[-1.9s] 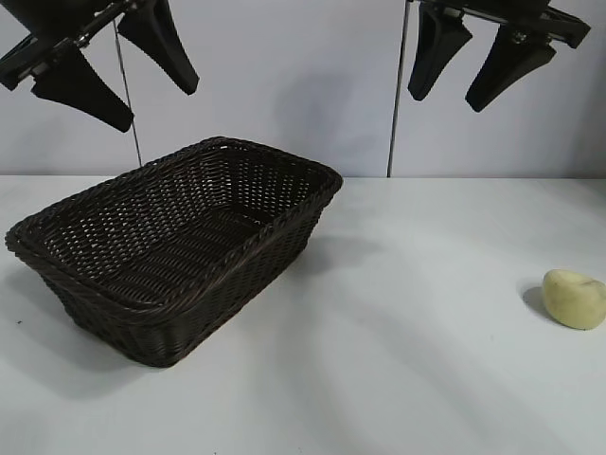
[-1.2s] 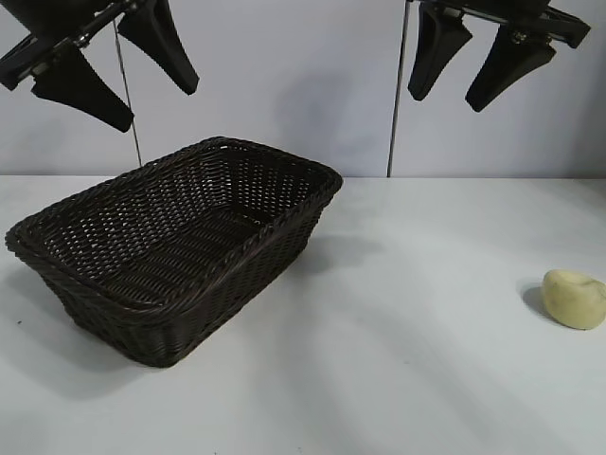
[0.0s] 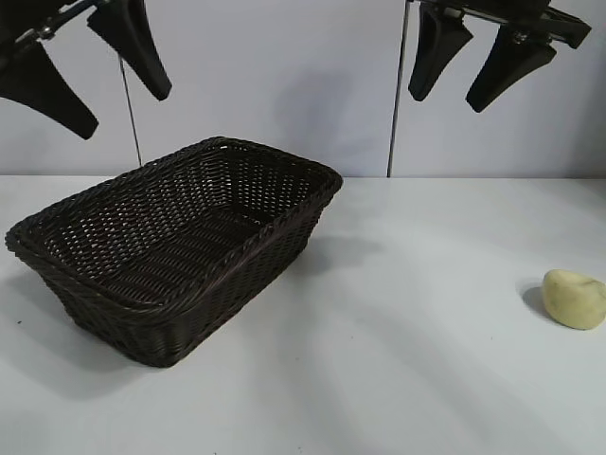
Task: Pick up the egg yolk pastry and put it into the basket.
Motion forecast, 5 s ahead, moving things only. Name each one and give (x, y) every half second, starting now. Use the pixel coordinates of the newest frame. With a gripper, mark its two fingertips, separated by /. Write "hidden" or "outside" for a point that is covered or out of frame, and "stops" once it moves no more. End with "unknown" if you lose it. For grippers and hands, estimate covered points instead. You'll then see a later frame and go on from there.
dark wicker basket: (175, 246) (175, 246) (175, 246) (175, 246) (175, 246) (175, 246) (203, 233) (238, 214) (266, 209) (290, 231) (295, 257)
robot's left gripper: (109, 141)/(159, 117) (21, 238)/(85, 211) (26, 261)/(85, 221) outside/(58, 226) (16, 312)/(76, 274) (53, 343)/(98, 310) (77, 321)/(87, 314) (98, 256)/(109, 249) (131, 225)/(140, 221) (169, 226)/(177, 224) (181, 262)/(189, 259)

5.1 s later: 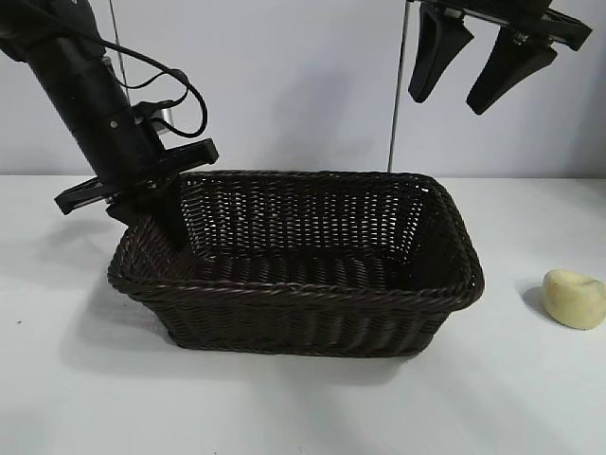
robot's left gripper: (182, 264)/(190, 261) (166, 267)/(206, 255) (136, 188)/(180, 176) (114, 103)/(160, 87) (135, 174)/(182, 154) (148, 177)/(193, 153) stops
robot's right gripper: (419, 113)/(459, 122) (419, 113)/(459, 122) (419, 113)/(459, 122) (419, 113)/(459, 122) (419, 113)/(459, 122) (419, 113)/(459, 122) (450, 126)/(492, 129) (552, 125)/(596, 130) (593, 164)/outside (604, 226)/outside (566, 277)/outside

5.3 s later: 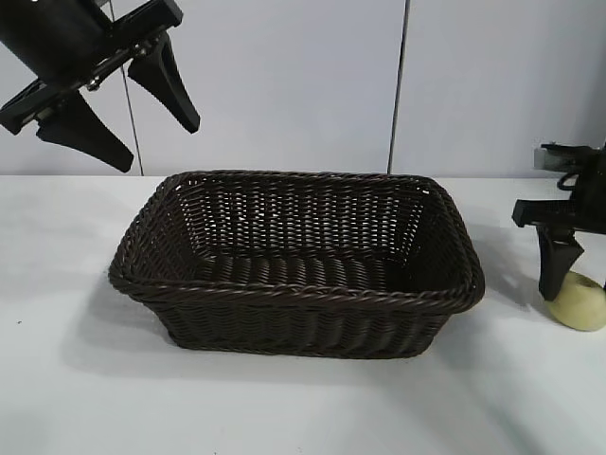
yellow egg yolk pastry: (577, 300) (580, 290) (578, 209) (550, 131) (447, 149) (372, 199) (315, 239) (311, 271) (311, 279) stops
robot's right gripper: (557, 316)/(602, 324) (583, 325)/(592, 326) (568, 217)/(576, 218) (553, 145)/(560, 146) (408, 153)/(415, 154) (315, 198)/(322, 198) (304, 257)/(314, 257) (287, 261)/(337, 261) (307, 192)/(358, 198) (388, 98)/(440, 111) (413, 88)/(465, 100)

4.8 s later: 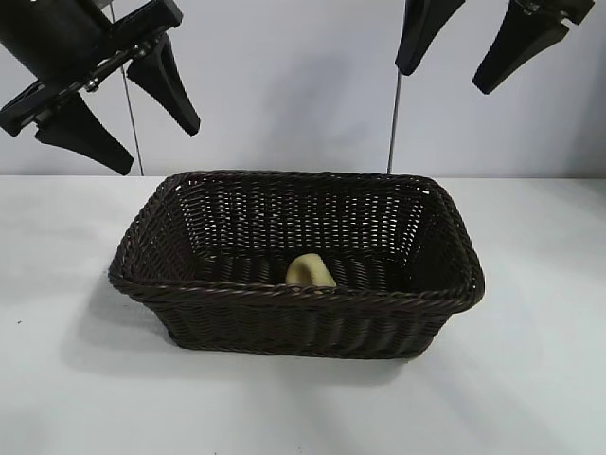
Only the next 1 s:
robot's right gripper: (410, 87)/(462, 100) (415, 88)/(467, 101) (422, 138)/(476, 148)

